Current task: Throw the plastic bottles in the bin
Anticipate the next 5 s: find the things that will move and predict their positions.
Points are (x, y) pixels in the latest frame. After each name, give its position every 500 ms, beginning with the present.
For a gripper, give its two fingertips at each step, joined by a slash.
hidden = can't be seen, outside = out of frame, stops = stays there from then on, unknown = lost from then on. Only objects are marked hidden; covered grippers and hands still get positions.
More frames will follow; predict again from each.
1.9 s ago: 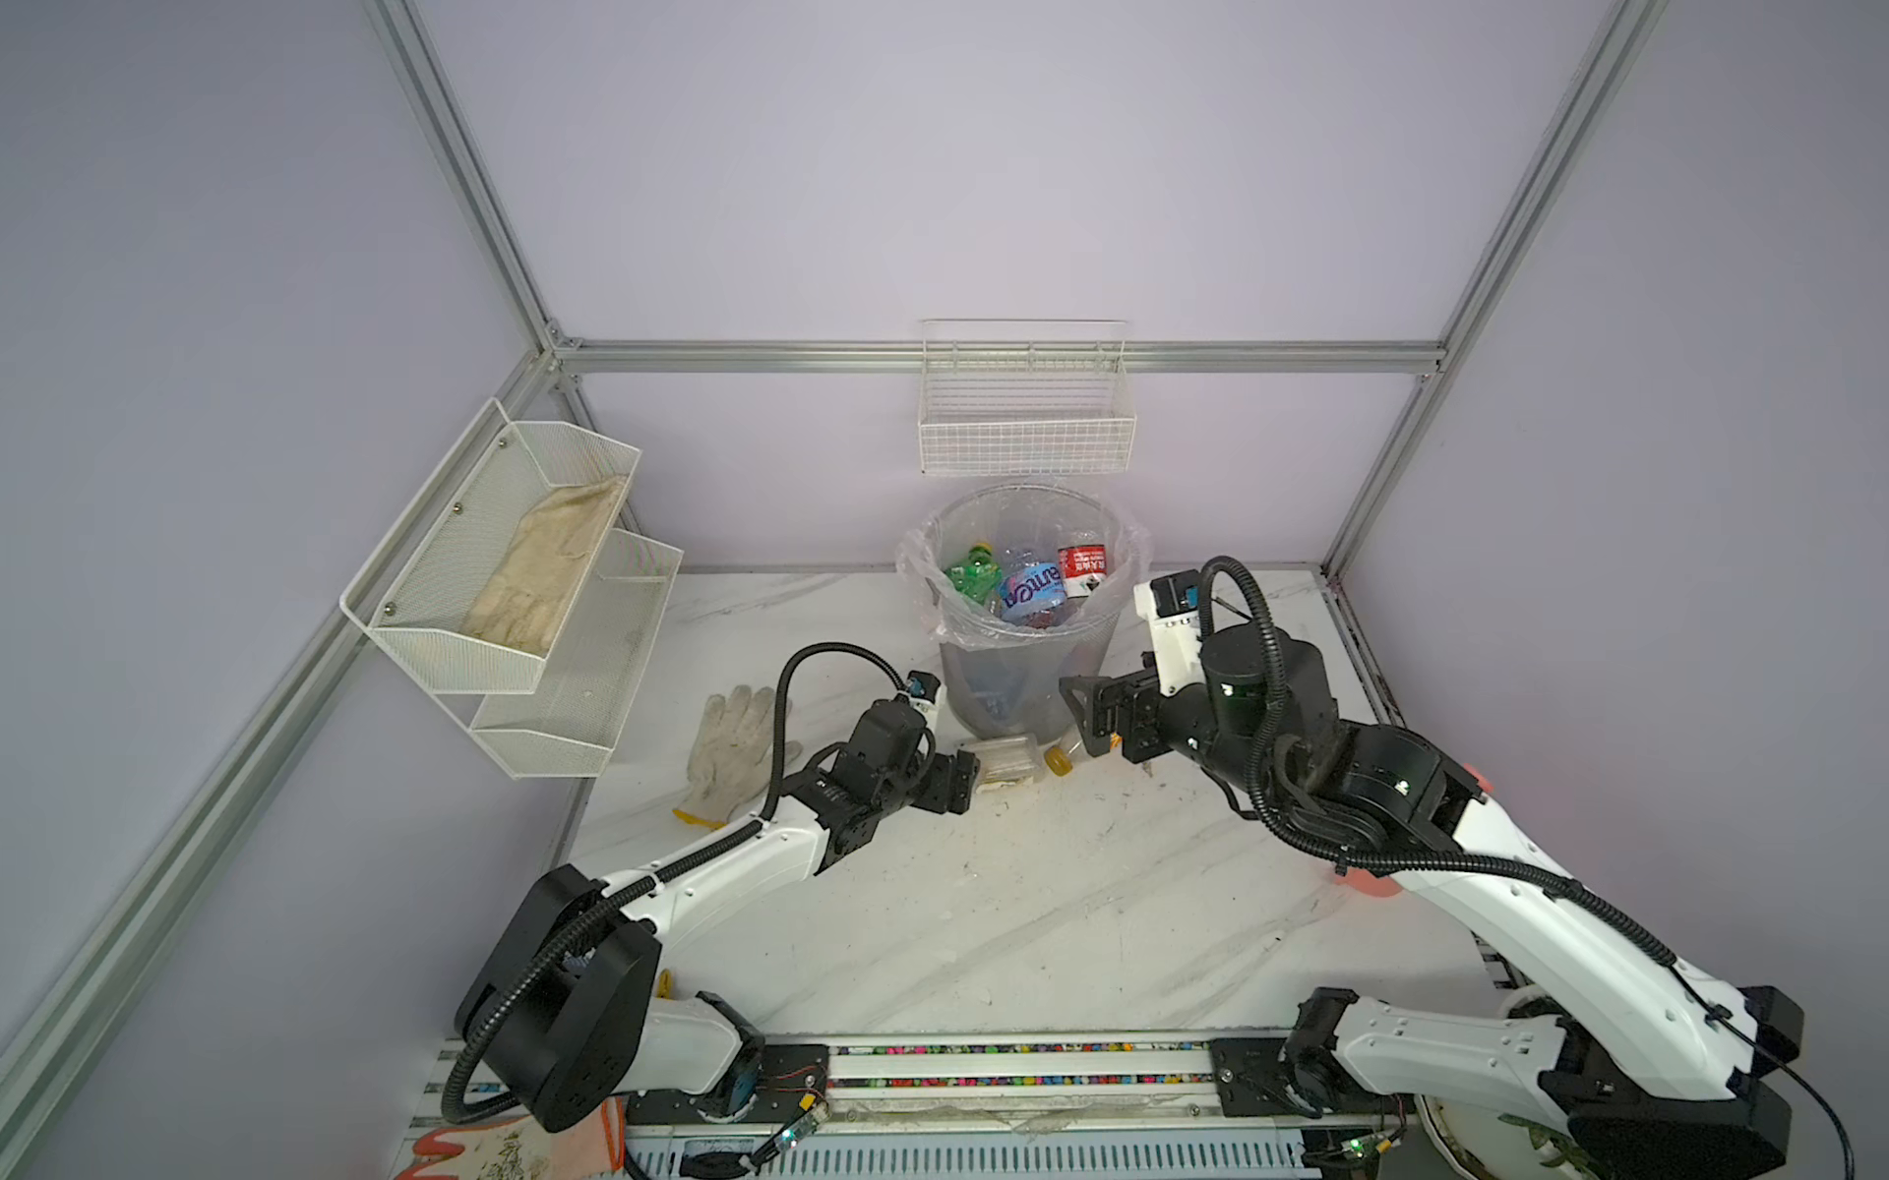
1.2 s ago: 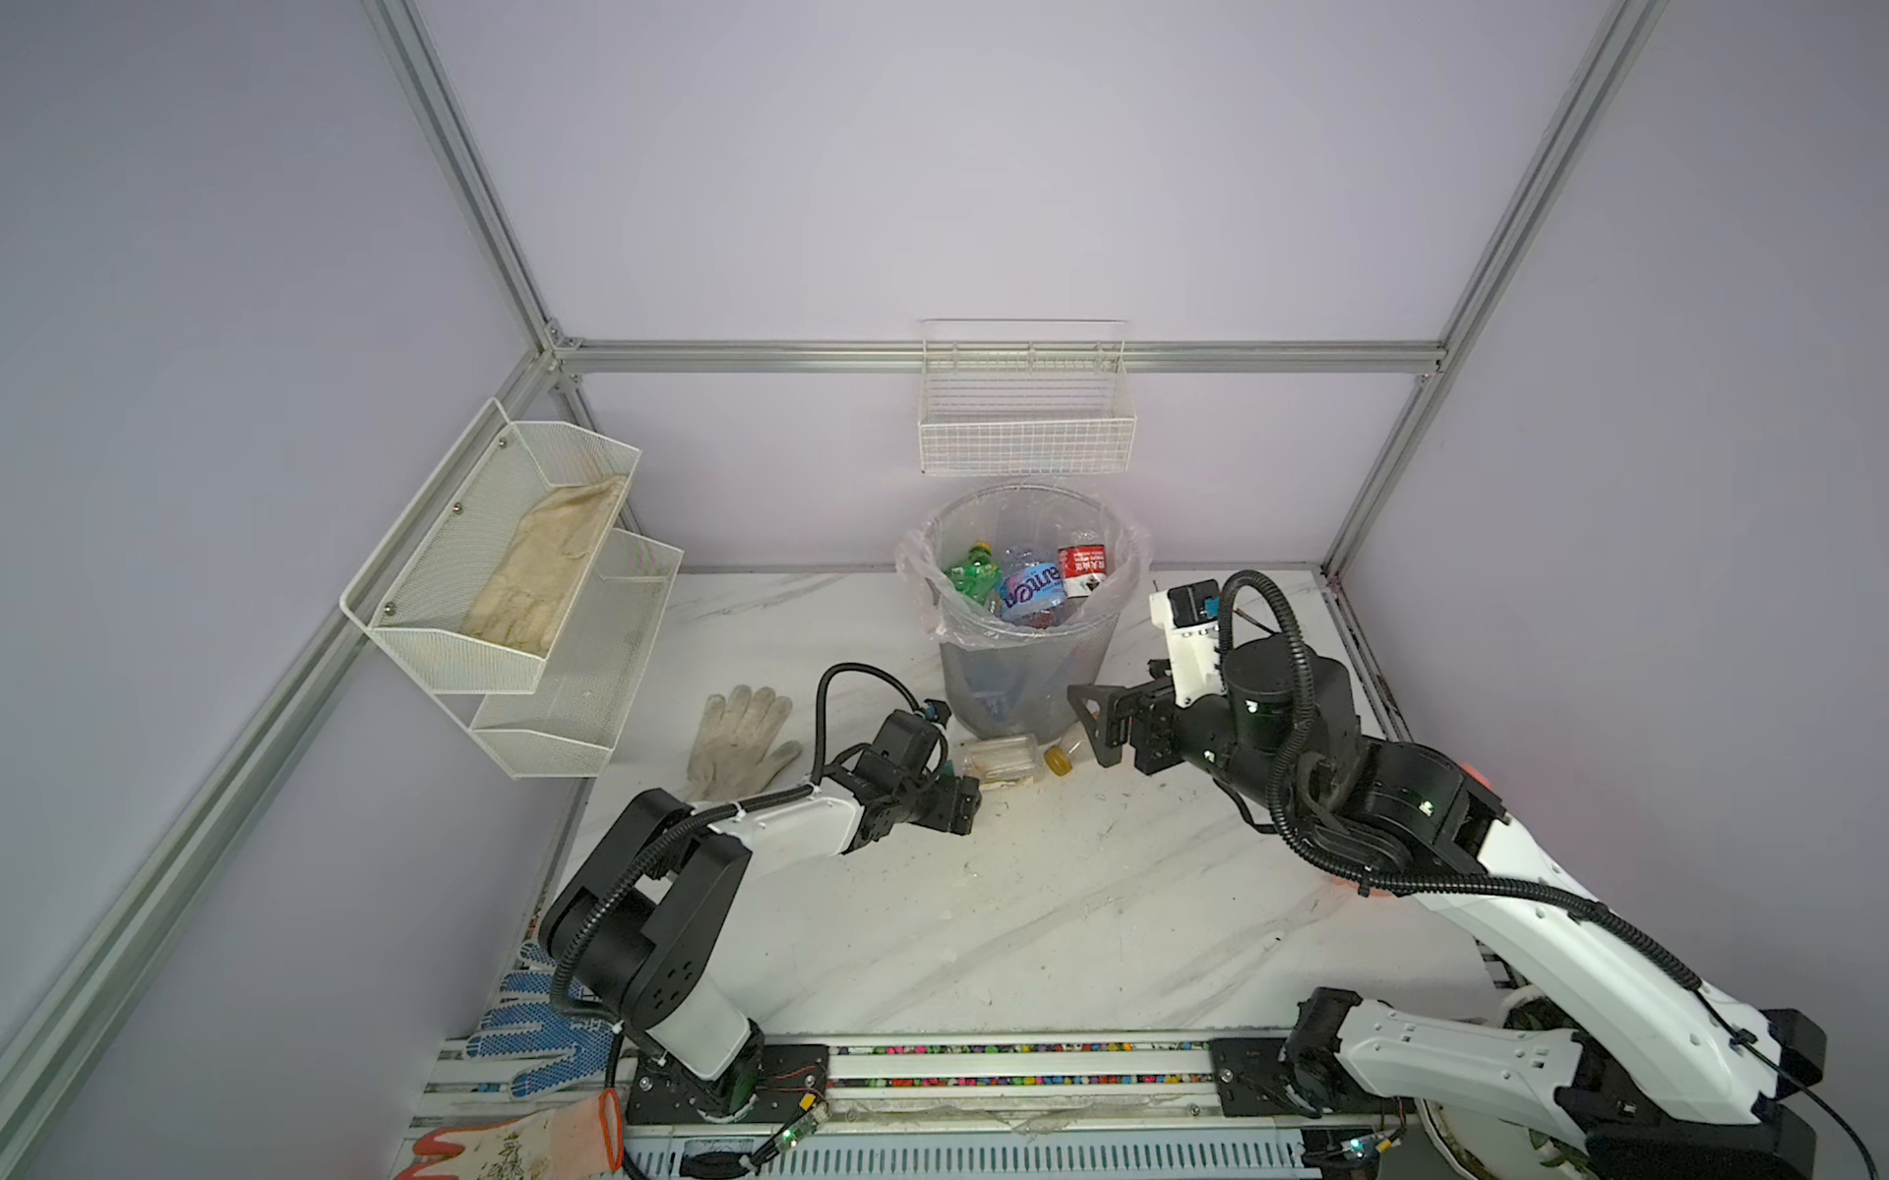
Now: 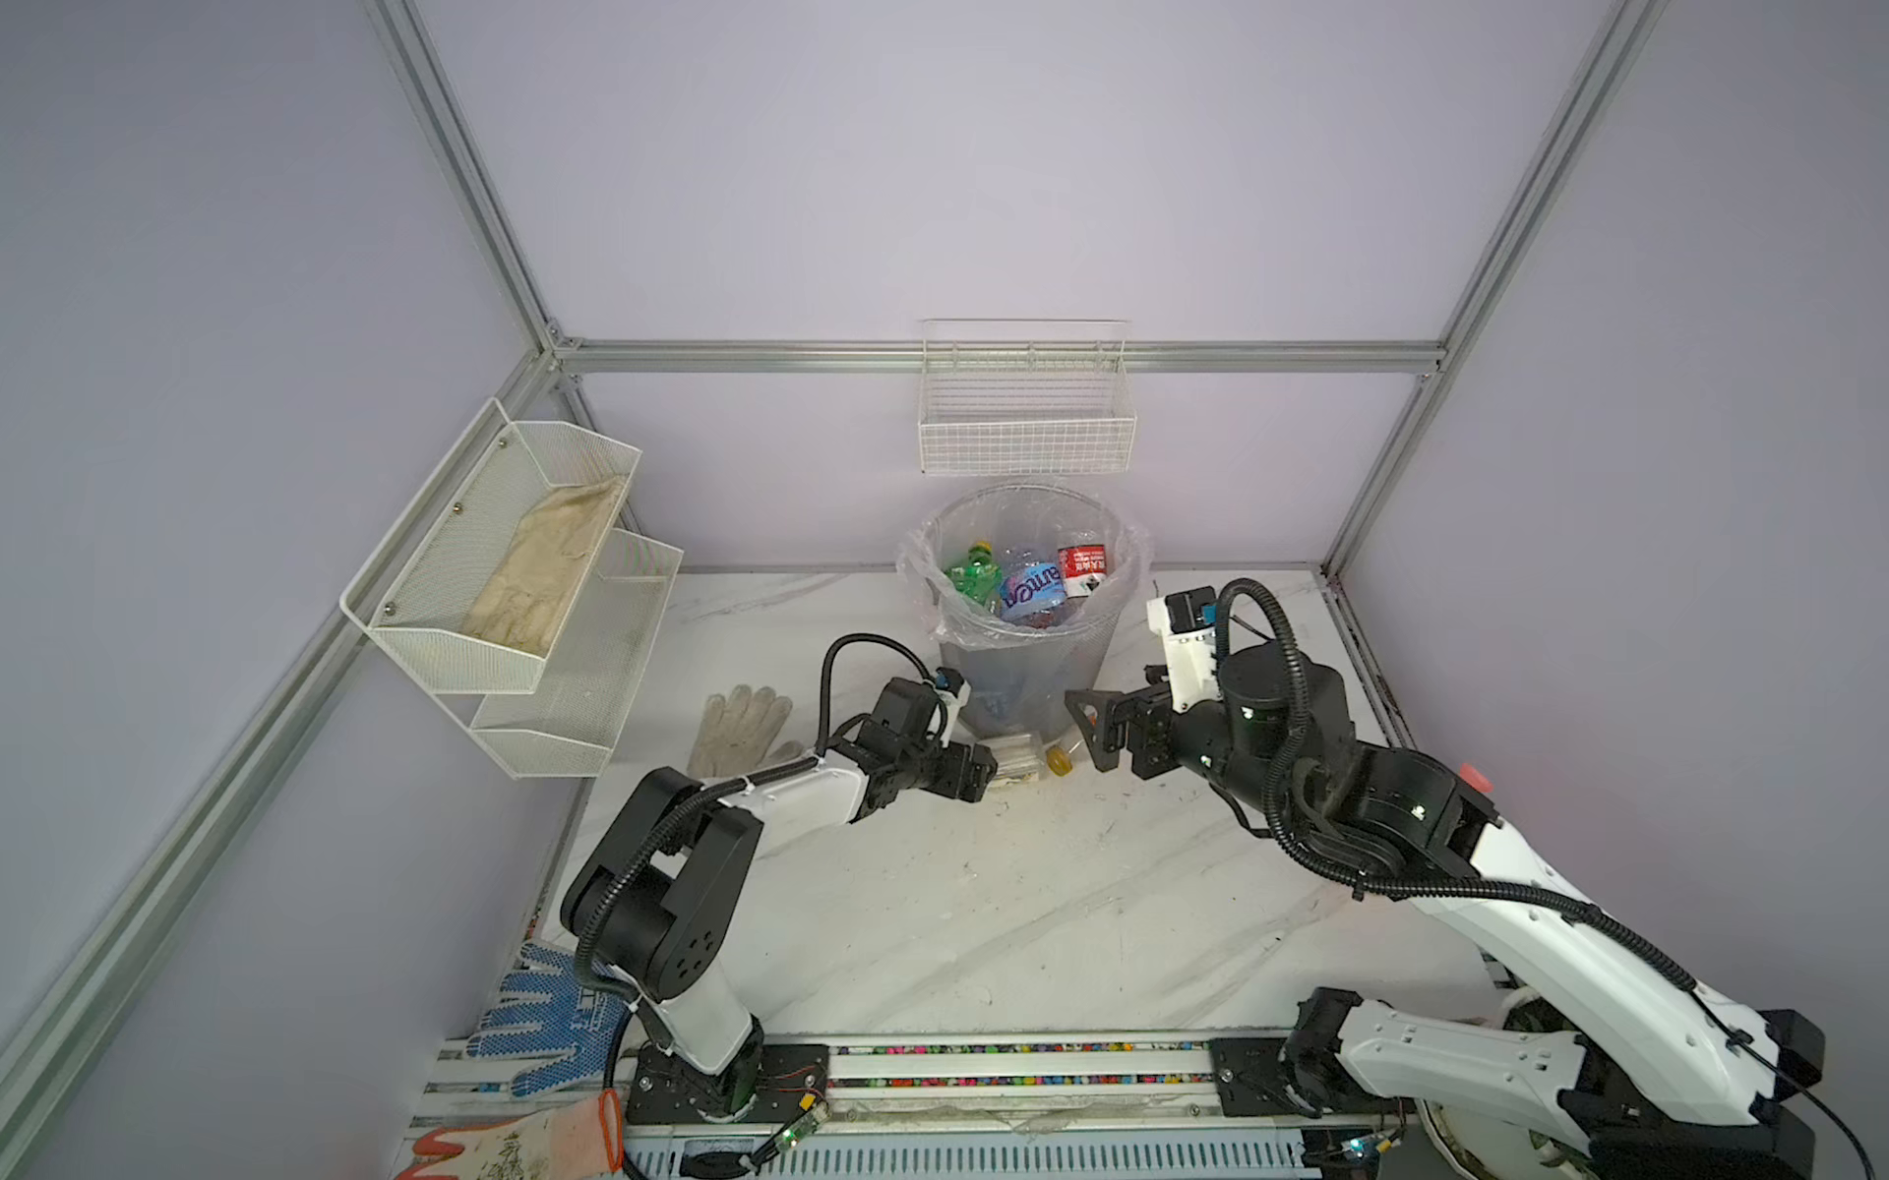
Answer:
clear plastic bottle: (1003, 761) (1010, 765) (1012, 769) (1012, 772) (1011, 775) (1010, 778) (1012, 785) (1011, 781) (1015, 769) (1015, 746) (996, 722)
robot's left gripper: (941, 752)/(995, 768) (971, 768)/(1024, 789) (980, 776)/(1035, 802) (973, 770)/(1029, 797) (980, 766)/(1034, 794) (991, 756)/(1042, 784) (1004, 764)/(1037, 785) (1001, 759)/(1035, 780) (997, 763)/(1032, 785) (994, 751)/(1031, 776) (967, 731)/(1006, 756)

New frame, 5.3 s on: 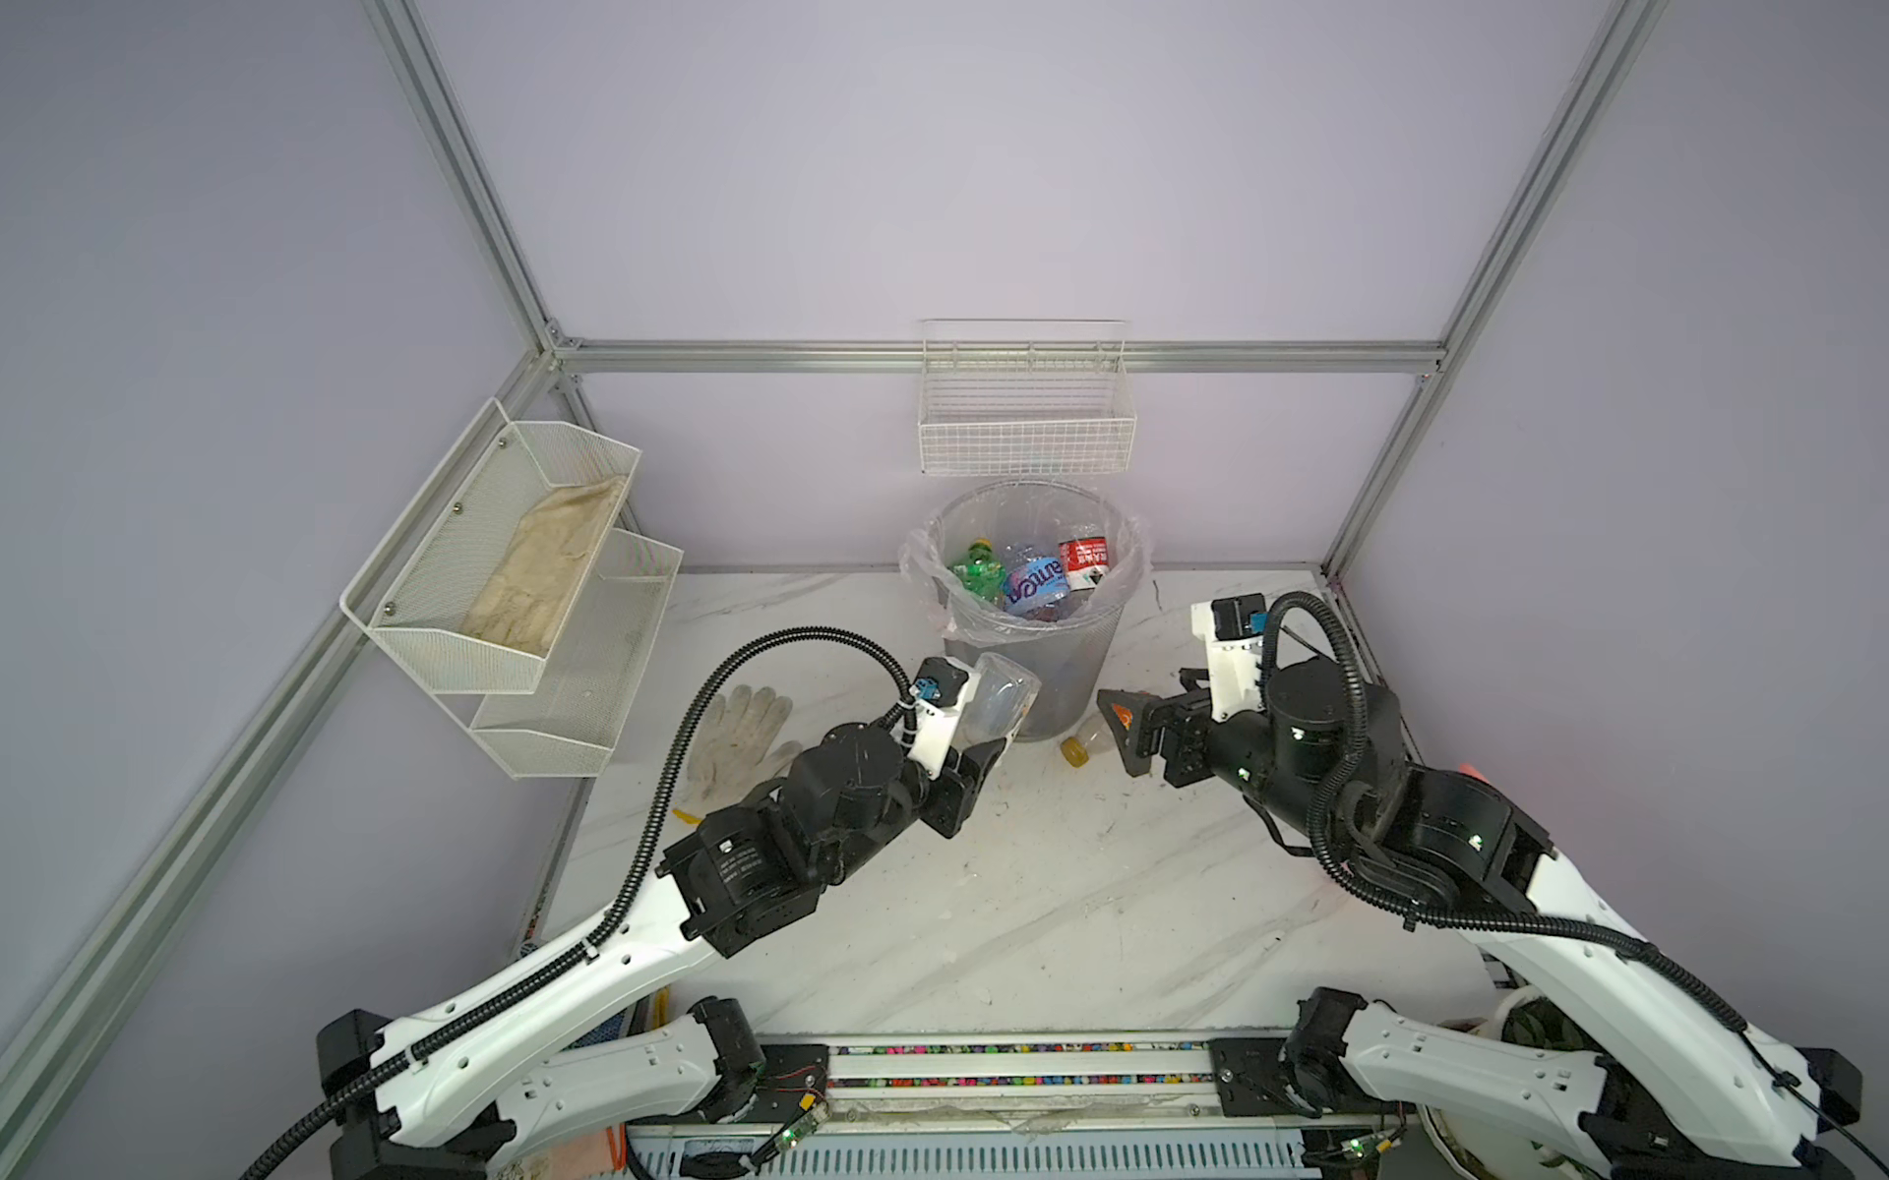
clear plastic bottle: (989, 708) (971, 649) (948, 608) (933, 590) (978, 537) (1040, 496) (1036, 593) stops
robot's left gripper: (960, 714)/(1001, 741) (940, 653)/(985, 684) (917, 620)/(965, 653) (902, 602)/(952, 637) (933, 550)/(987, 586) (1017, 459)/(1070, 485) (948, 425)/(1052, 469) (894, 521)/(996, 578) (840, 584)/(938, 640) (827, 626)/(921, 677) (825, 647)/(916, 694)
robot's right gripper: (1099, 696)/(1177, 677) (1102, 696)/(1180, 677) (1102, 697)/(1180, 677) (1096, 697)/(1174, 677) (1094, 698)/(1172, 677) (1100, 695)/(1179, 675) (1110, 684)/(1192, 673) (1123, 665)/(1205, 674) (1169, 685)/(1236, 716) (1159, 709)/(1197, 746) (1140, 717)/(1169, 754)

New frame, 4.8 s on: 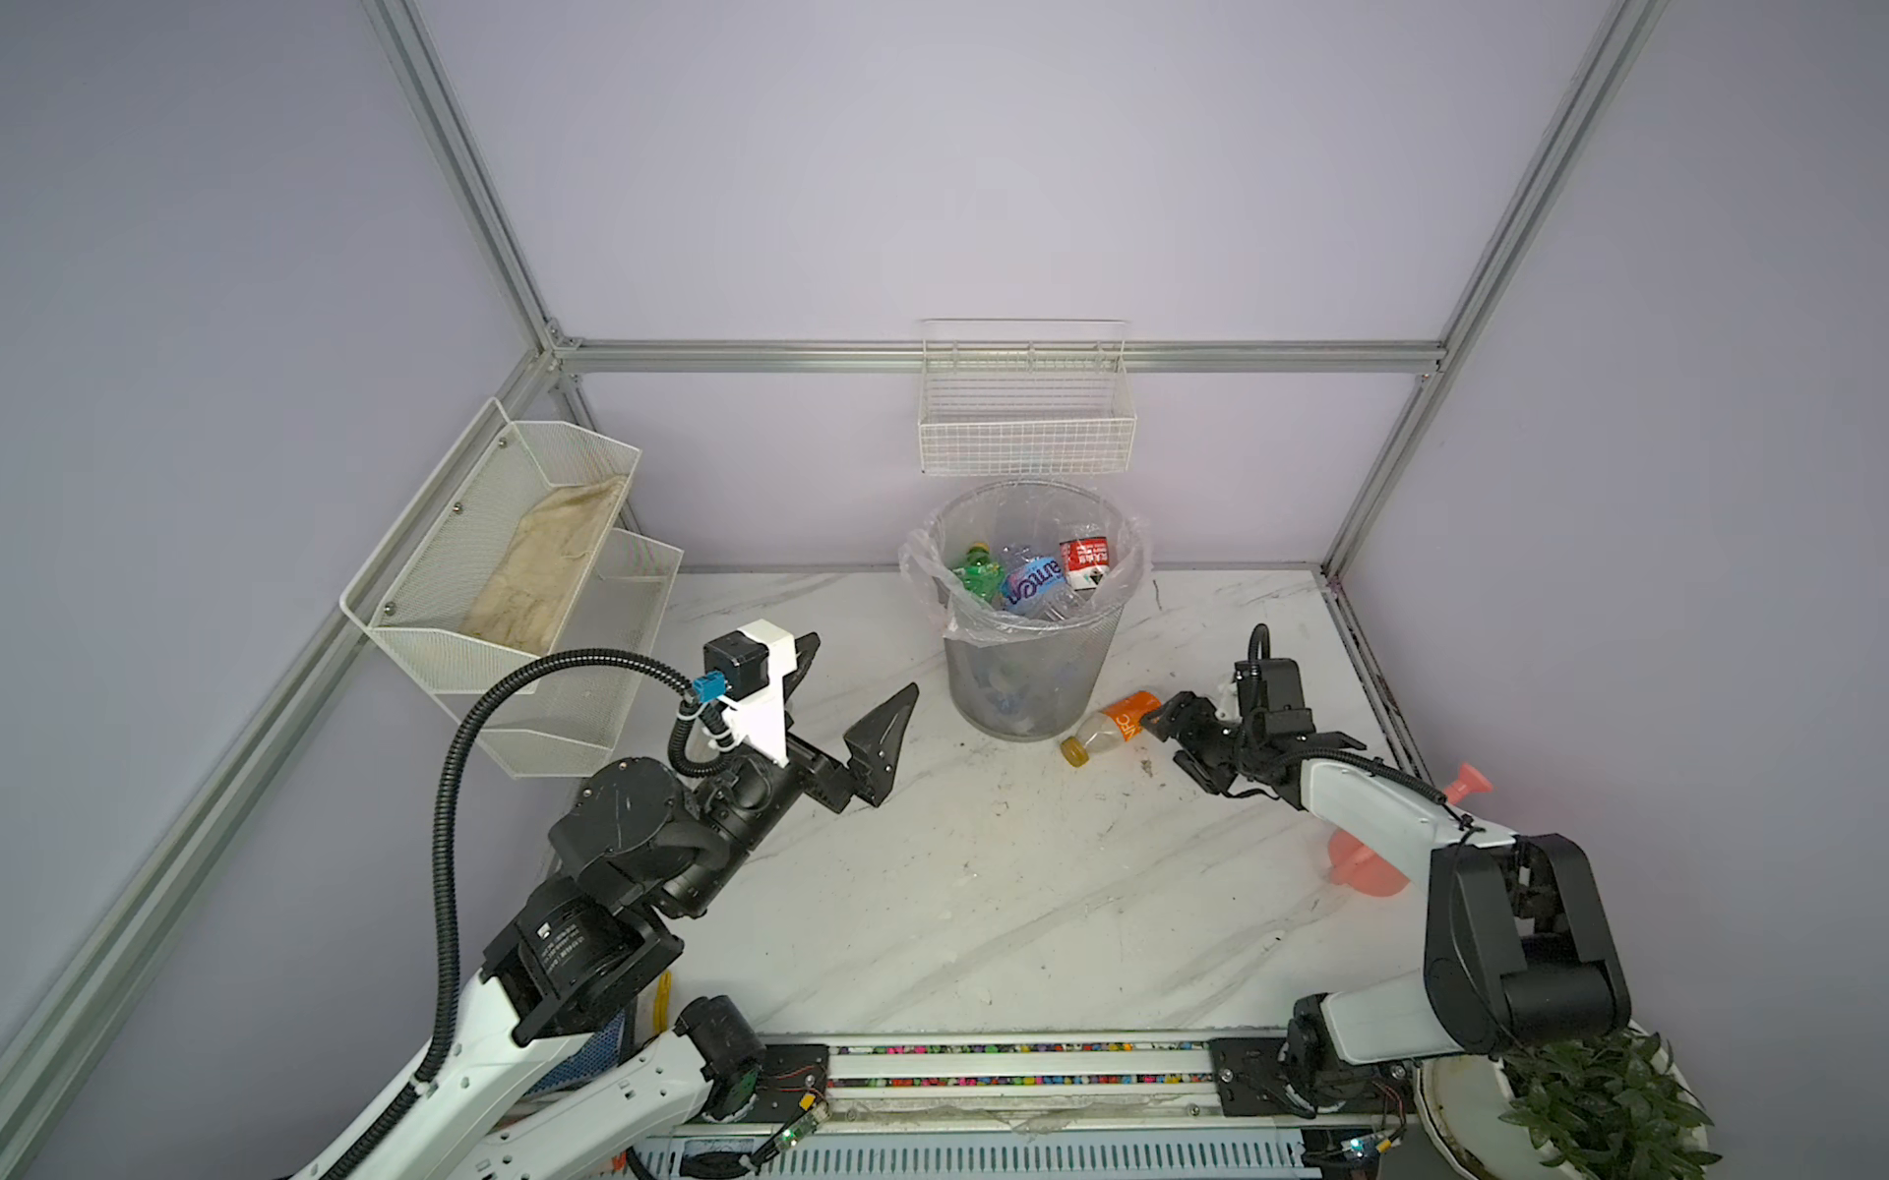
orange-label plastic bottle: (1116, 726) (1116, 726) (1114, 724) (1108, 718) (1113, 720) (1145, 717) (1224, 654) (1303, 591) (1341, 555) (1315, 539) (1256, 542)
robot's left gripper: (826, 639)/(918, 687) (824, 660)/(912, 704) (821, 688)/(903, 729) (821, 691)/(902, 731) (824, 692)/(903, 731) (827, 692)/(906, 732) (847, 693)/(926, 732) (877, 698)/(955, 739) (894, 700)/(973, 743) (885, 698)/(965, 741) (875, 694)/(957, 737)
robot's right gripper: (1144, 718)/(1175, 755) (1137, 711)/(1162, 746) (1124, 714)/(1146, 745) (1110, 704)/(1127, 728) (1116, 701)/(1124, 713) (1151, 695)/(1159, 706) (1238, 638)/(1249, 647) (1309, 574)/(1323, 581) (1344, 551)/(1360, 555) (1311, 526)/(1327, 531) (1264, 526)/(1278, 529)

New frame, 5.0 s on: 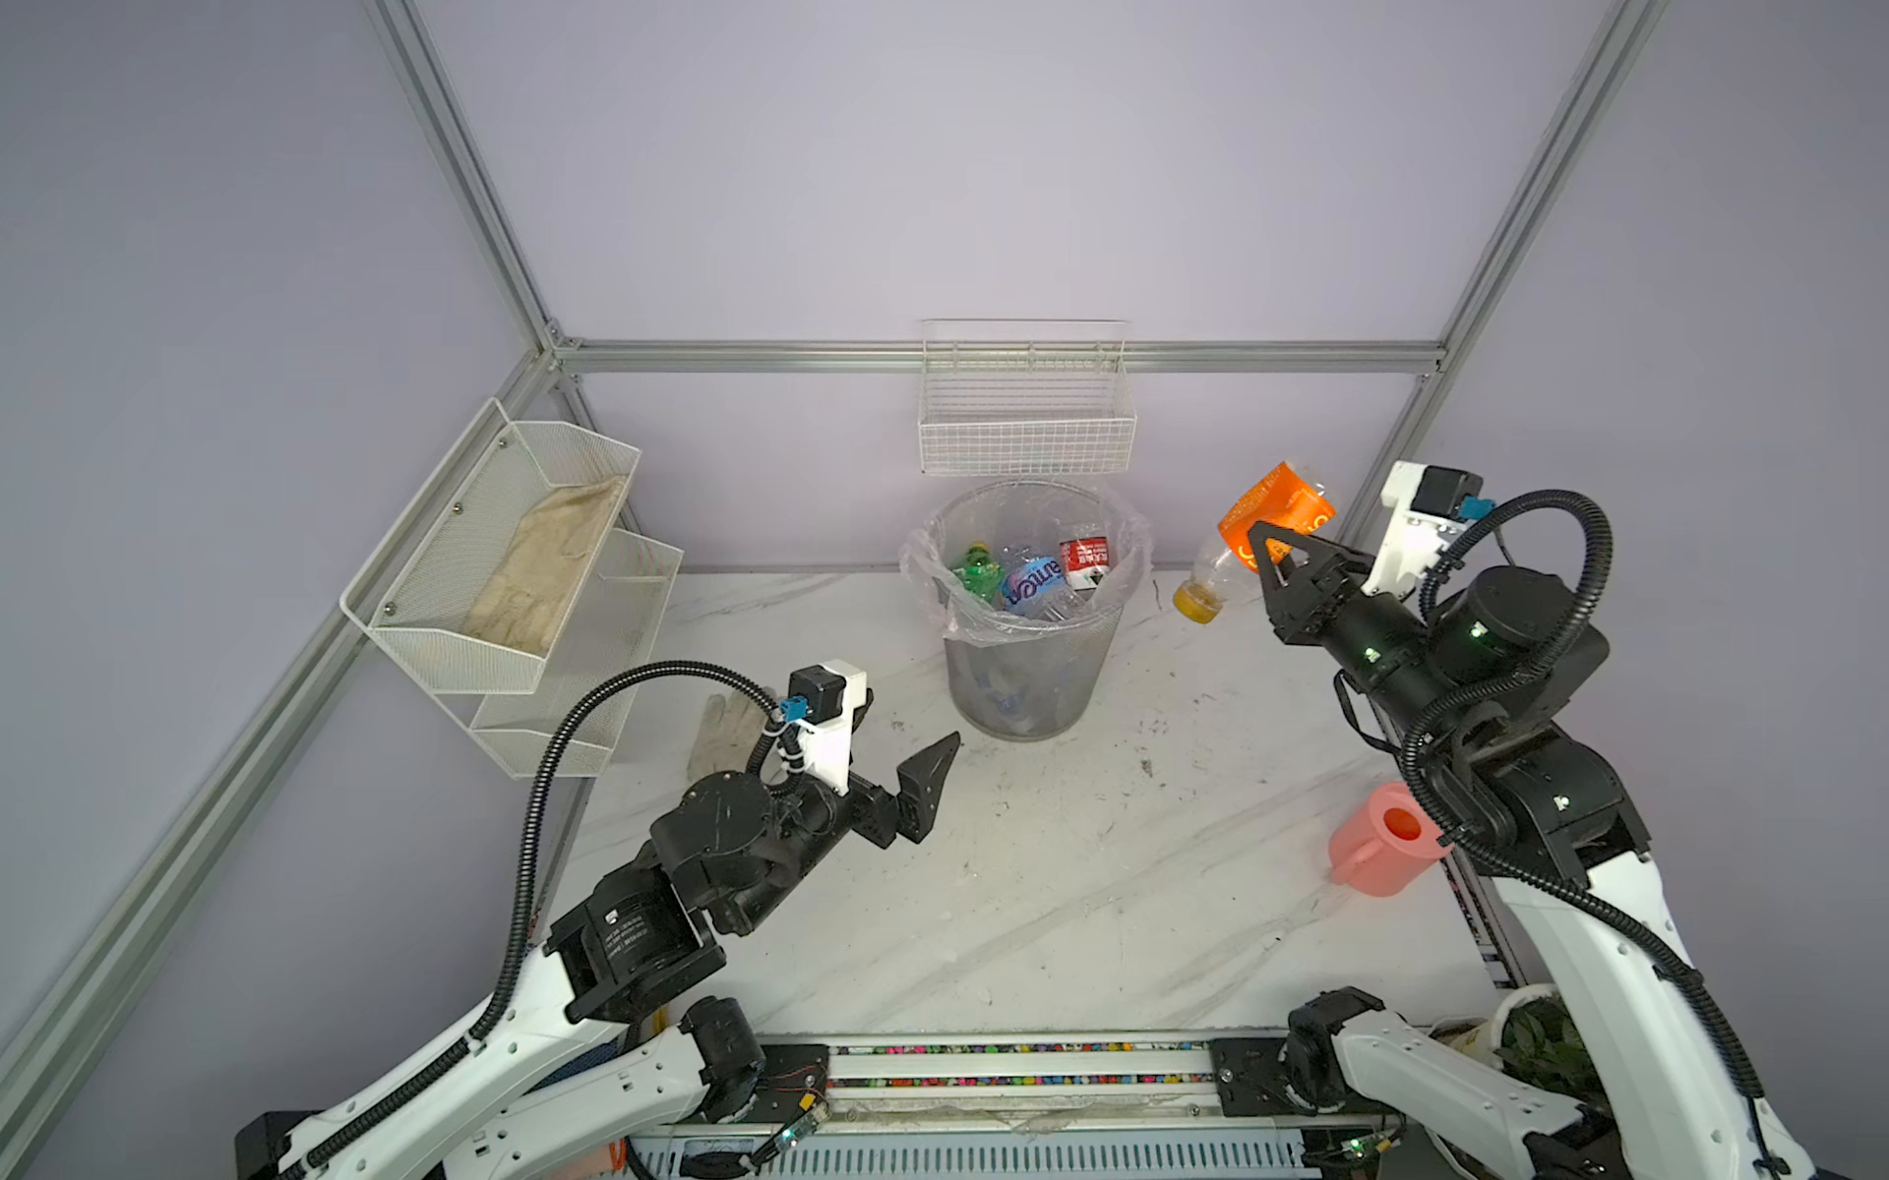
orange-label plastic bottle: (1251, 543) (1186, 547) (1121, 551) (1064, 543) (1051, 563) stops
robot's left gripper: (876, 694)/(957, 737) (875, 694)/(956, 737) (862, 693)/(944, 736) (863, 695)/(944, 740) (869, 700)/(949, 745) (881, 700)/(963, 743) (875, 705)/(963, 739) (772, 692)/(862, 690) (712, 754)/(800, 740) (699, 782)/(784, 768) (709, 799)/(789, 790)
robot's right gripper: (1253, 529)/(1267, 532) (1128, 567)/(1146, 566) (1107, 541)/(1126, 540) (1017, 489)/(1036, 489) (1020, 513)/(1100, 509) (1057, 532)/(1139, 527) (1127, 555)/(1216, 547) (1159, 657)/(1246, 659) (1186, 709)/(1272, 718) (1196, 739)/(1280, 748) (1205, 747)/(1288, 760)

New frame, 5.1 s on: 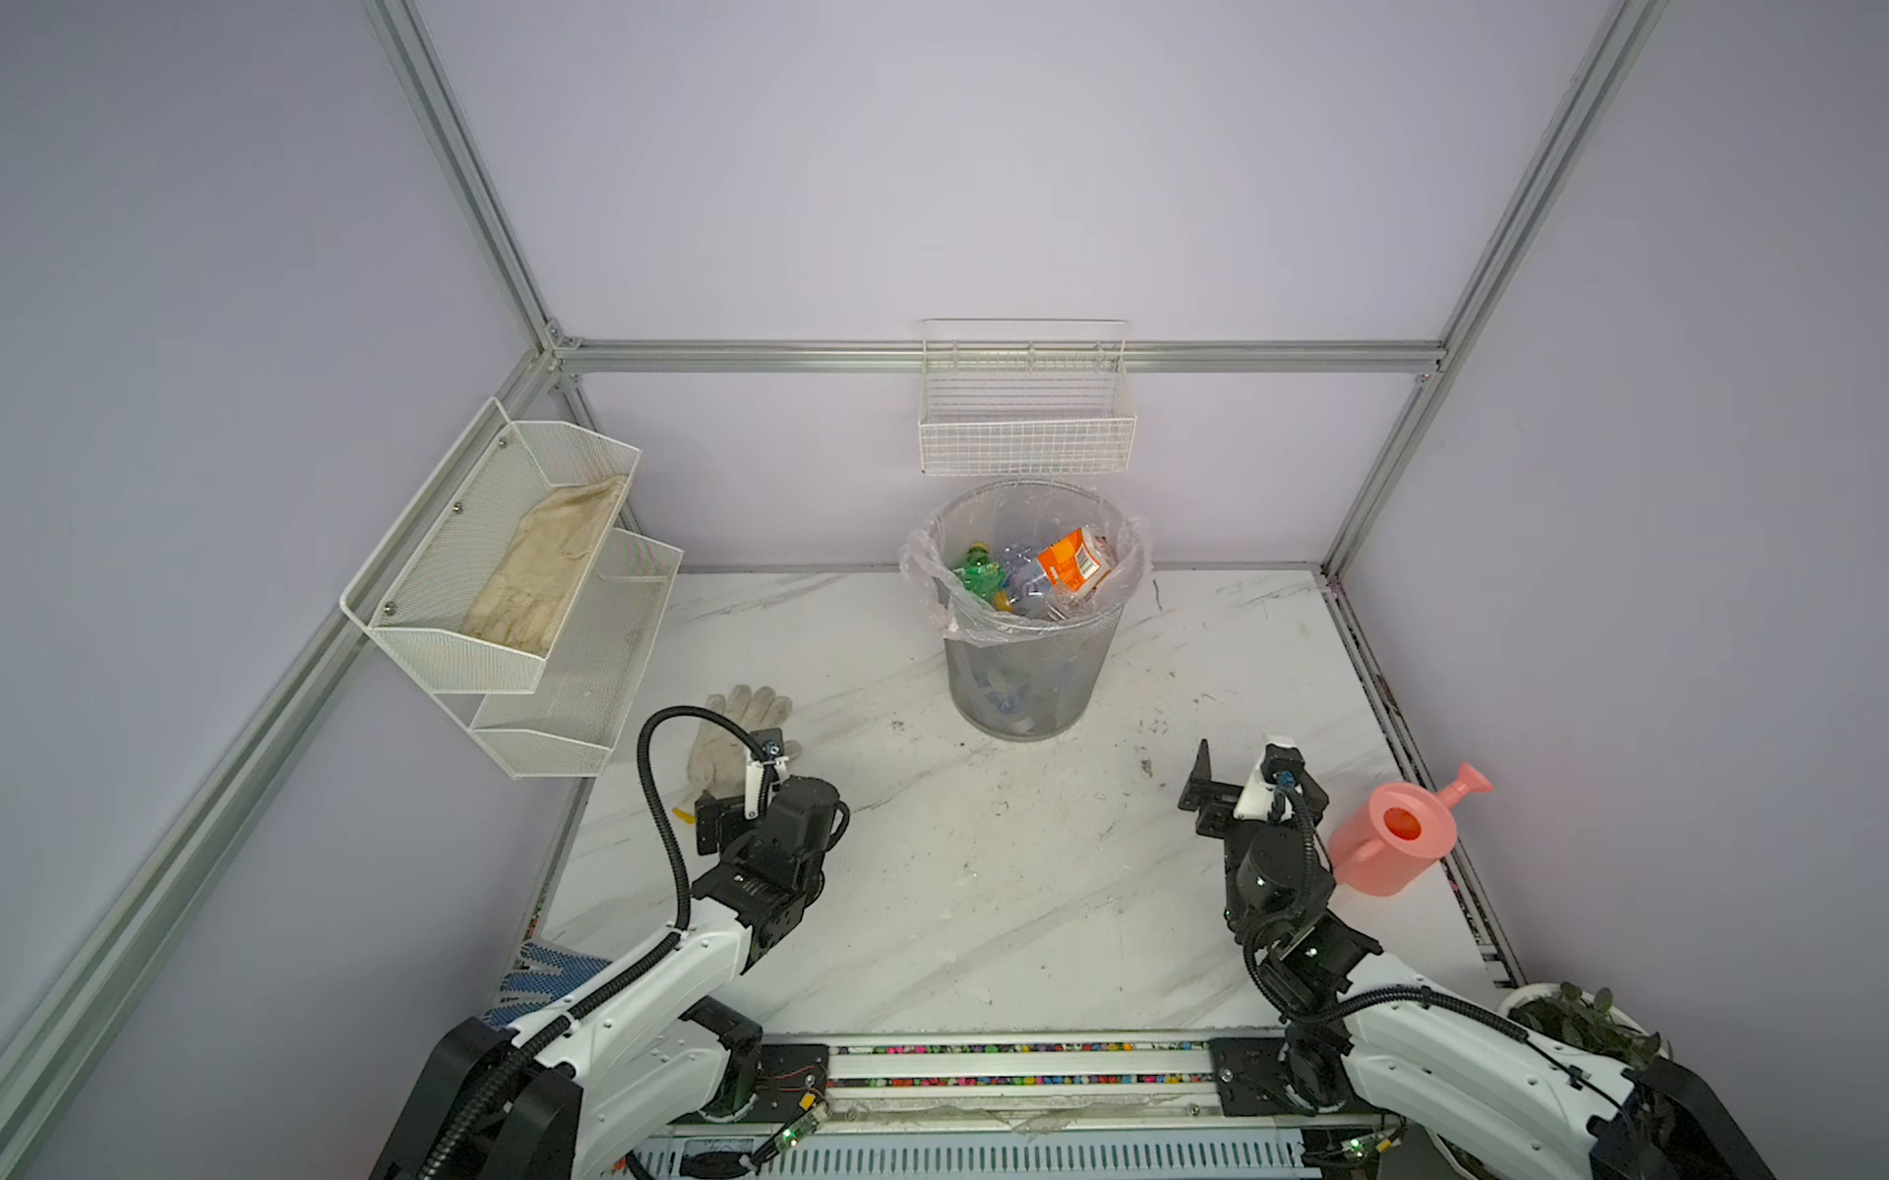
robot's left gripper: (707, 792)/(788, 780) (692, 785)/(774, 763) (690, 768)/(771, 745) (699, 752)/(777, 732) (696, 743)/(774, 720) (698, 741)/(775, 720) (713, 739)/(791, 724) (709, 732)/(788, 721) (710, 740)/(787, 731) (708, 738)/(780, 728) (727, 741)/(800, 739)
robot's right gripper: (1205, 743)/(1289, 756) (1222, 733)/(1305, 751) (1221, 725)/(1301, 744) (1200, 727)/(1277, 739) (1197, 726)/(1273, 734) (1182, 731)/(1254, 733) (1208, 673)/(1280, 687) (1209, 678)/(1281, 692) (1218, 677)/(1289, 694) (1209, 676)/(1276, 686) (1192, 676)/(1261, 681)

